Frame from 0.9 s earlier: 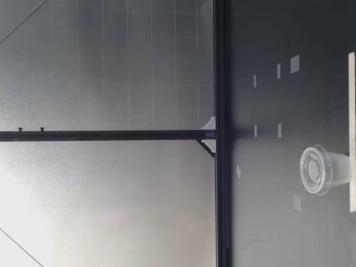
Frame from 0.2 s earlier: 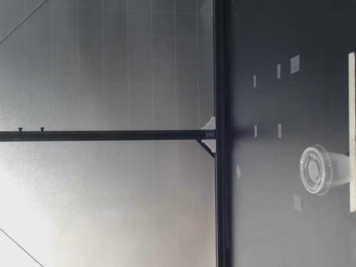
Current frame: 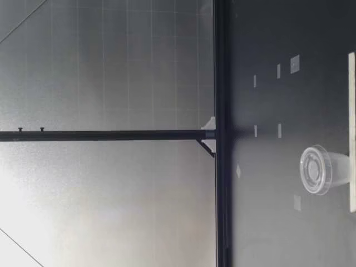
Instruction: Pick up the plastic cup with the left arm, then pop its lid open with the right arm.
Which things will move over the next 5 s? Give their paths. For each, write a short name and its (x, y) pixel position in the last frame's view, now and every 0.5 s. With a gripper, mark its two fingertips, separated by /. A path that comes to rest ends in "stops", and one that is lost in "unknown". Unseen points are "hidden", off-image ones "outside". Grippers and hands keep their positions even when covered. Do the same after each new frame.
clear plastic cup with lid: (325, 170) (325, 170) (325, 170) (325, 170) (325, 170) (325, 170) (325, 169) (325, 166) (326, 163) (326, 162) (278, 159)
left gripper: outside (126, 260)/(118, 256) (184, 242)/(178, 236) (255, 225)/(244, 221) (303, 216)/(285, 211) (327, 206)/(303, 201) (335, 191)/(309, 189) (340, 182)/(311, 182) (346, 172)/(312, 175) (348, 167)/(313, 171) (298, 166)/(271, 168)
right gripper: outside (95, 57)/(97, 56) (171, 98)/(173, 96) (226, 125)/(227, 123) (264, 147)/(265, 145) (284, 161)/(285, 158) (296, 163)/(296, 160) (309, 156)/(307, 154) (321, 150)/(319, 148) (328, 146)/(326, 144) (273, 129)/(273, 126)

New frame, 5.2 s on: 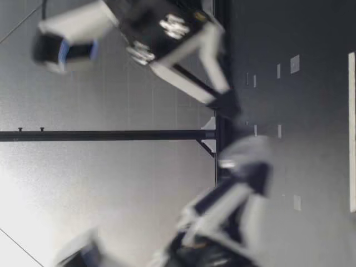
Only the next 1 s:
clear plastic cup with lid: (246, 158) (130, 189) (149, 182)
left gripper: (266, 166)/(243, 166) (143, 189)/(139, 187) (164, 177)/(159, 176)
right gripper: (236, 117)/(237, 114) (167, 125)/(217, 126) outside

